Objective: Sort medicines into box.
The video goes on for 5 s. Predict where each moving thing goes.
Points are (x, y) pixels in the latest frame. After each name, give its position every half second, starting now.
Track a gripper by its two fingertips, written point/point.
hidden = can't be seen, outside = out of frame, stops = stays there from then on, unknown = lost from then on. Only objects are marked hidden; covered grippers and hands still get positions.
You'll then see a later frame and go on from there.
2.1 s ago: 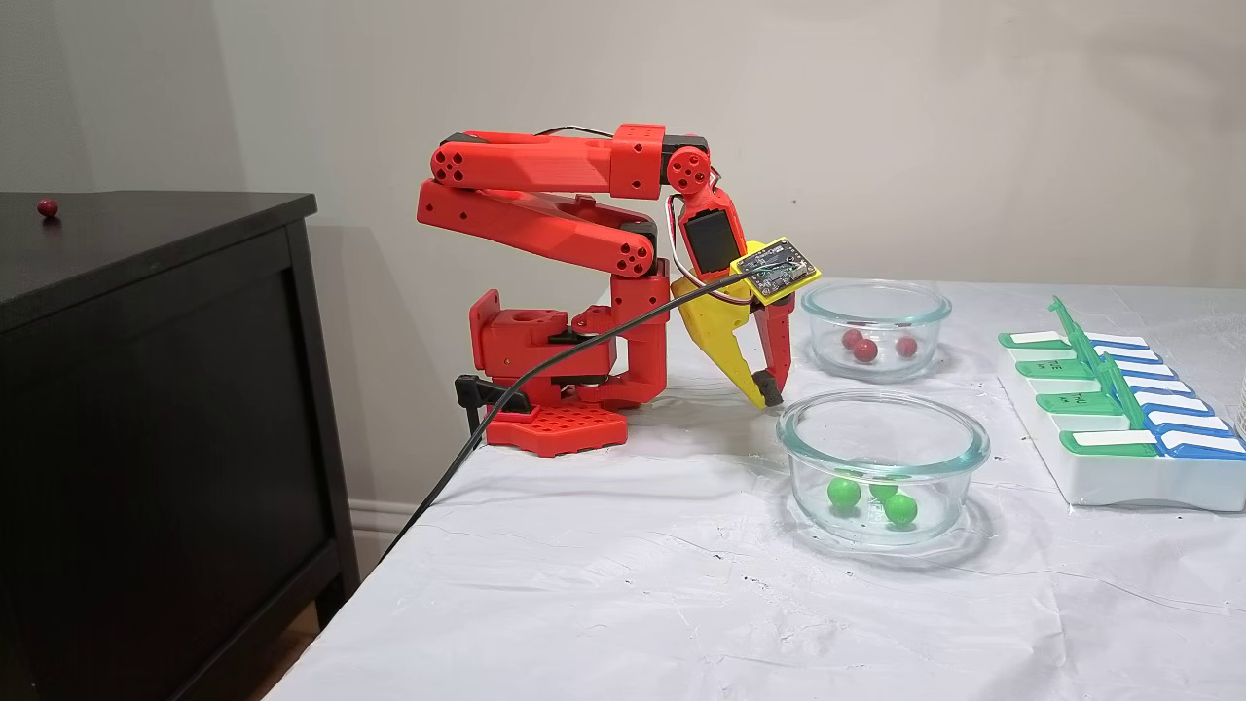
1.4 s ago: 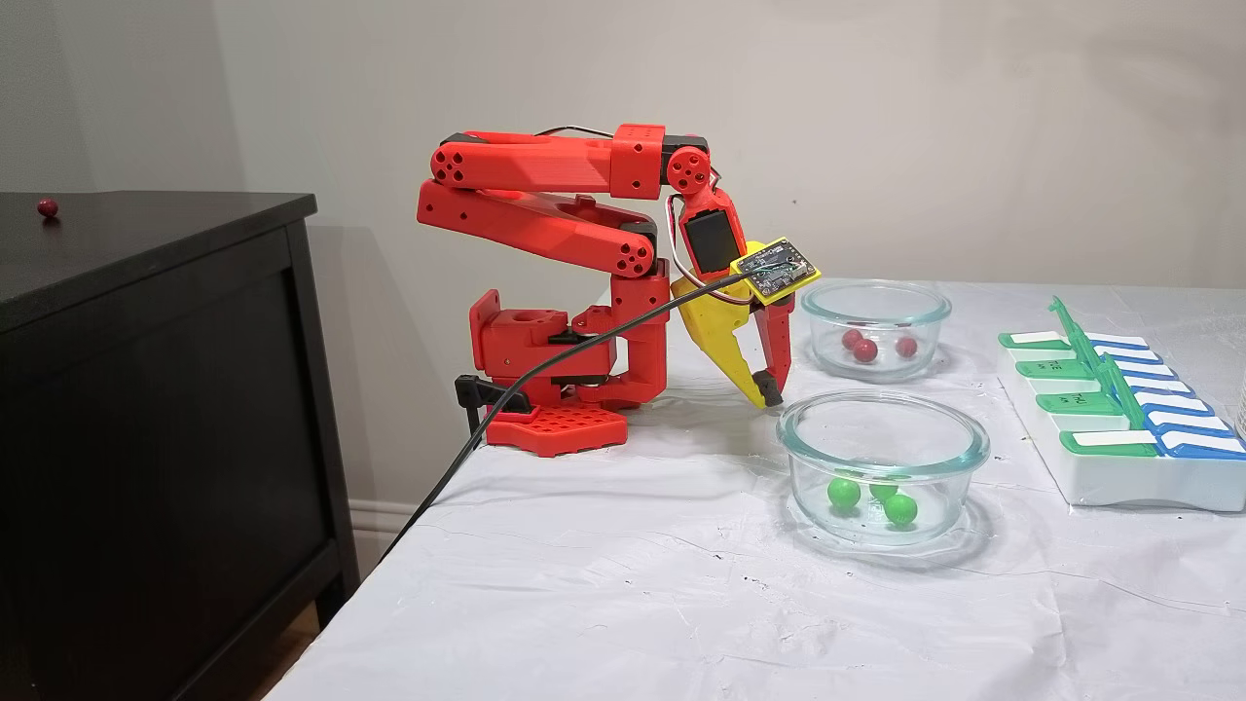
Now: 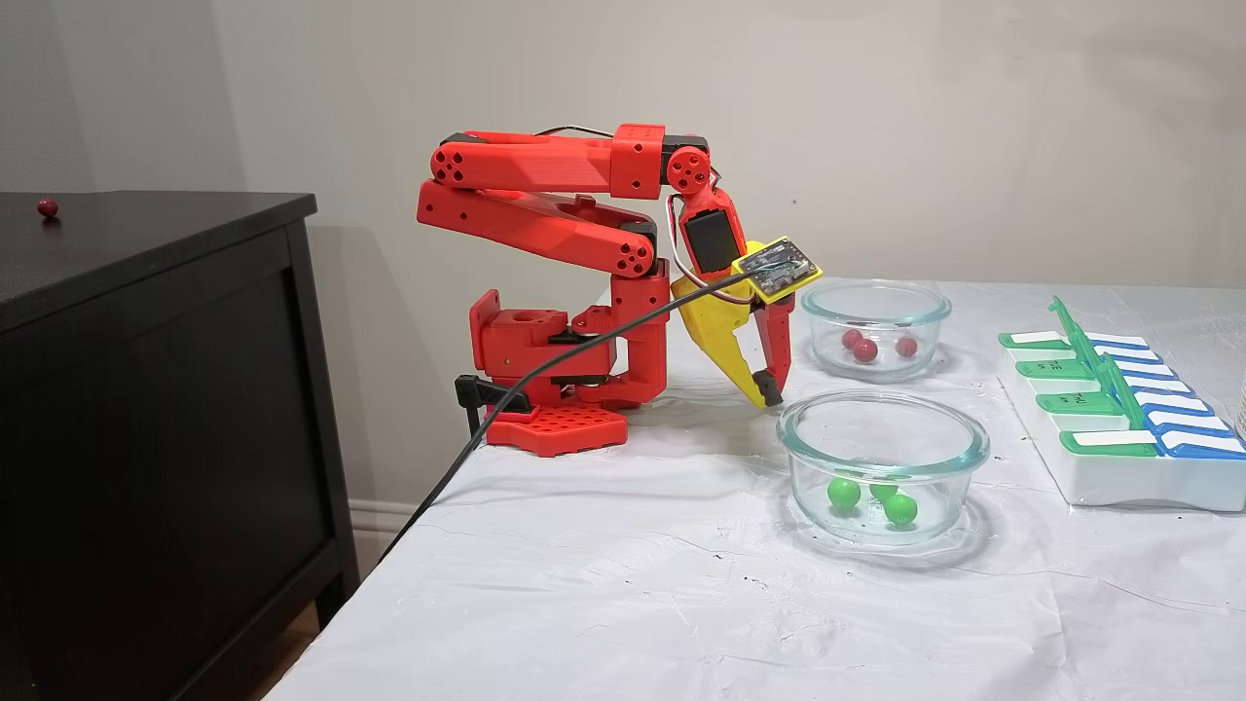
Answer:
red ball: (905, 345) (905, 345) (905, 345) (905, 345) (905, 345) (905, 345) (905, 345) (905, 345) (905, 344) (894, 342) (867, 341)
red ball: (864, 350) (864, 350) (864, 350) (864, 350) (864, 350) (864, 350) (864, 350) (864, 350) (864, 350) (854, 350) (837, 349)
yellow and red gripper: (763, 407)/(775, 401) (761, 403)/(775, 397) (821, 283)/(834, 276) (866, 202)/(880, 195) (853, 270)/(871, 264) (845, 302)/(875, 294) (838, 312)/(879, 306) (836, 325)/(883, 318) (837, 341)/(880, 330) (835, 347)/(872, 338) (829, 347)/(861, 341)

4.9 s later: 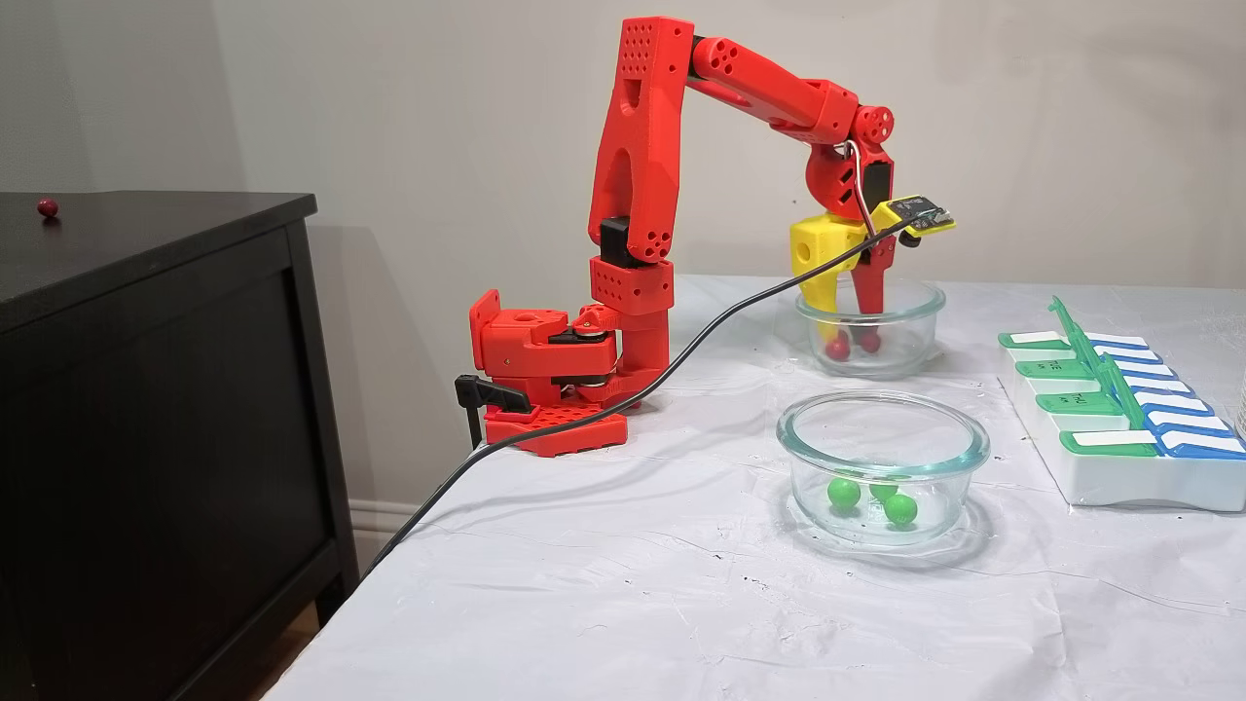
red ball: (843, 339) (840, 339) (847, 321) (918, 263) (988, 285) (1027, 323) (1045, 338) (1040, 343) (1028, 333) (1040, 349) hidden
yellow and red gripper: (829, 347)/(862, 341) (828, 347)/(854, 341) (837, 329)/(857, 319) (907, 276)/(931, 269) (976, 301)/(1001, 293) (1016, 341)/(1042, 331) (1033, 357)/(1060, 347) (1028, 362)/(1055, 350) (1018, 352)/(1044, 341) (1026, 364)/(1055, 354) (1007, 354)/(1051, 339)

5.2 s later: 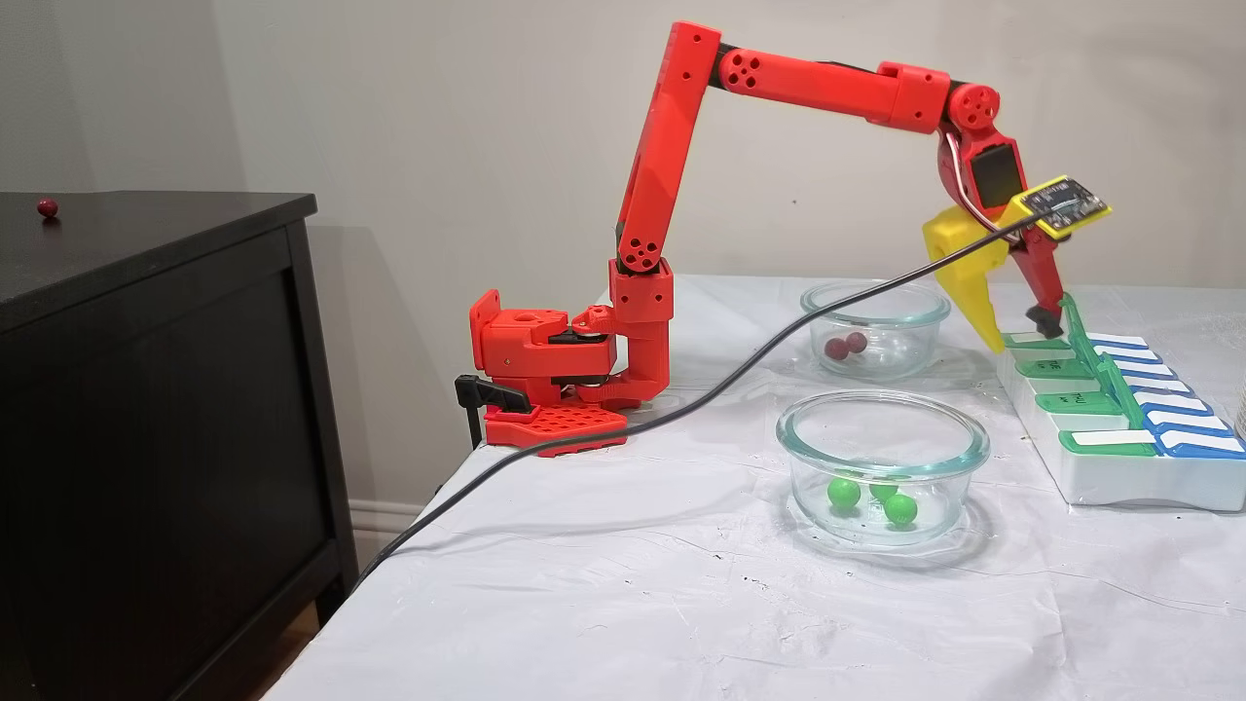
red ball: (855, 343) (855, 343) (855, 343) (855, 343) (854, 342) (855, 338) (856, 339) (844, 342) (842, 338) (842, 332) (865, 310)
yellow and red gripper: (999, 350)/(1049, 333) (906, 321)/(935, 312) (833, 301)/(849, 299) (837, 317)/(872, 314) (836, 339)/(871, 330) (829, 331)/(866, 319) (830, 335)/(871, 326) (834, 341)/(880, 336) (828, 332)/(879, 325) (828, 333)/(877, 334) (852, 314)/(893, 312)

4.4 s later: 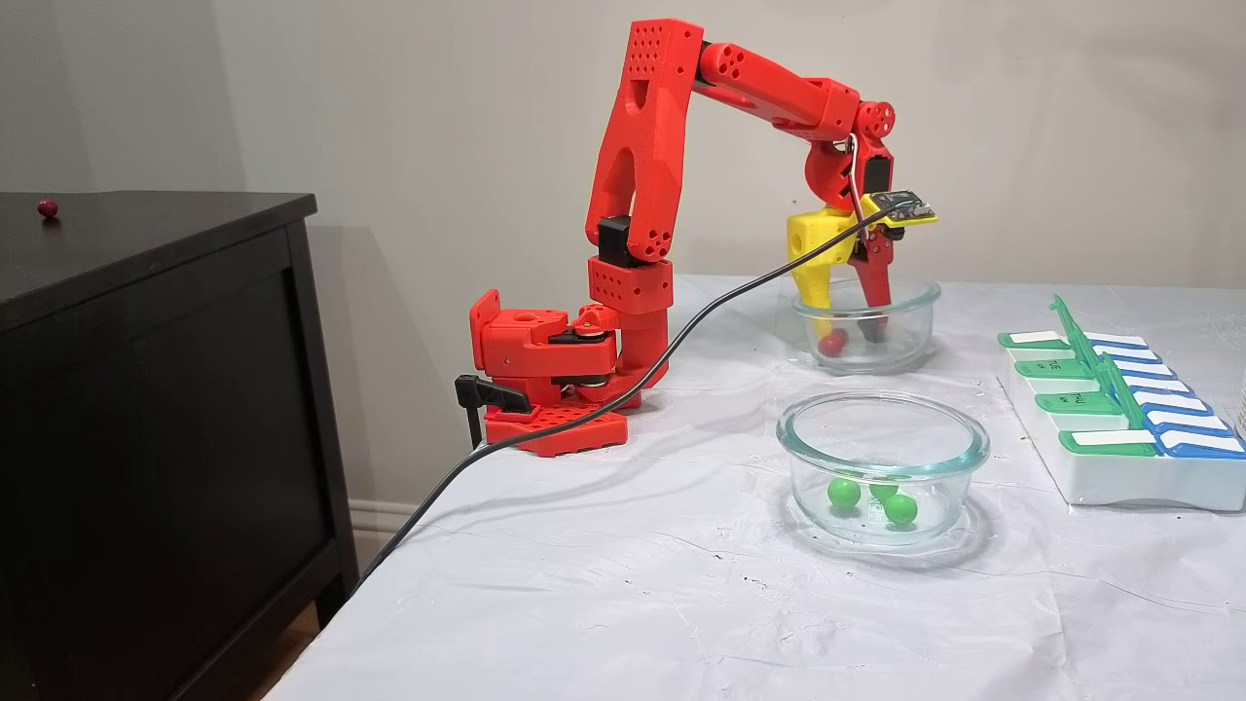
red ball: (837, 337) (861, 315) (884, 293) (907, 271) (990, 298) (1036, 349) hidden hidden hidden hidden hidden
yellow and red gripper: (823, 337)/(874, 339) (848, 317)/(890, 317) (872, 298)/(905, 295) (896, 278)/(921, 273) (975, 309)/(1005, 300) (1021, 361)/(1053, 351) (980, 350)/(1008, 341) (919, 322)/(942, 315) (859, 294)/(876, 290) (842, 314)/(856, 308) (835, 347)/(847, 337)

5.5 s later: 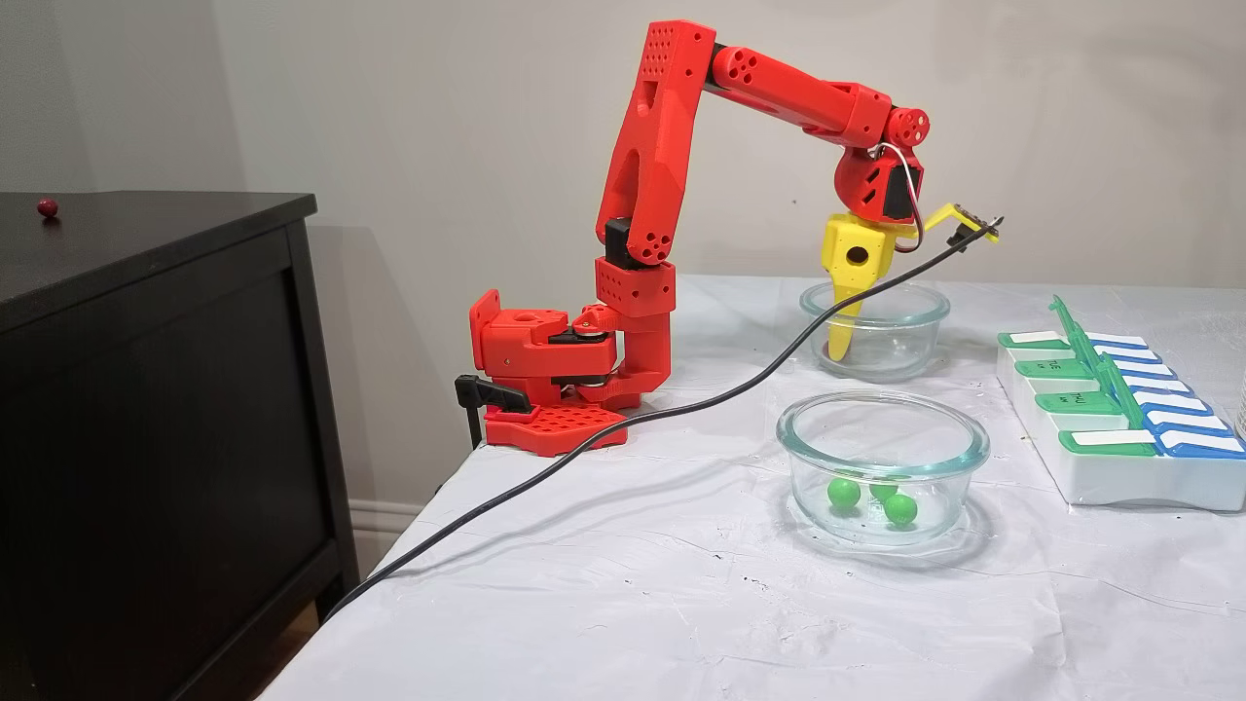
red ball: (839, 350) (832, 349) (907, 317) (989, 284) (1034, 342) (1059, 403) (1070, 403) (1078, 390) (1093, 398) hidden hidden
yellow and red gripper: (835, 360)/(847, 347) (828, 357)/(838, 345) (899, 327)/(918, 317) (975, 296)/(1005, 286) (1016, 356)/(1052, 347) (1039, 417)/(1078, 409) (1050, 418)/(1089, 411) (1059, 406)/(1099, 397) (1074, 413)/(1115, 403) (1083, 421)/(1135, 406) (1034, 388)/(1065, 381)

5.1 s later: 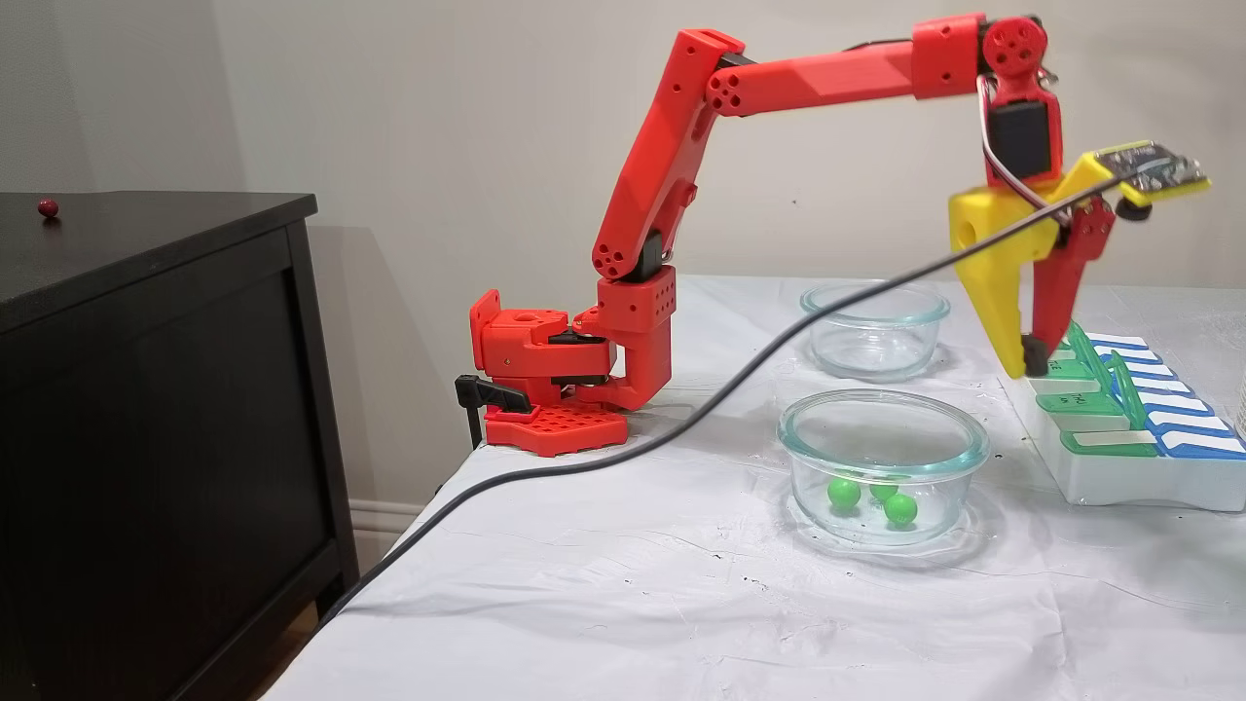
green ball: (884, 485) (884, 485) (884, 485) (884, 485) (884, 485) (884, 485) (885, 485) (888, 486) (892, 487) (905, 460) (948, 350)
yellow and red gripper: (1016, 376)/(1038, 372) (934, 394)/(954, 390) (867, 413)/(892, 408) (861, 435)/(906, 426) (852, 462)/(902, 452) (857, 473)/(905, 463) (861, 484)/(905, 472) (866, 493)/(904, 480) (871, 497)/(906, 483) (885, 471)/(919, 456) (931, 370)/(966, 350)

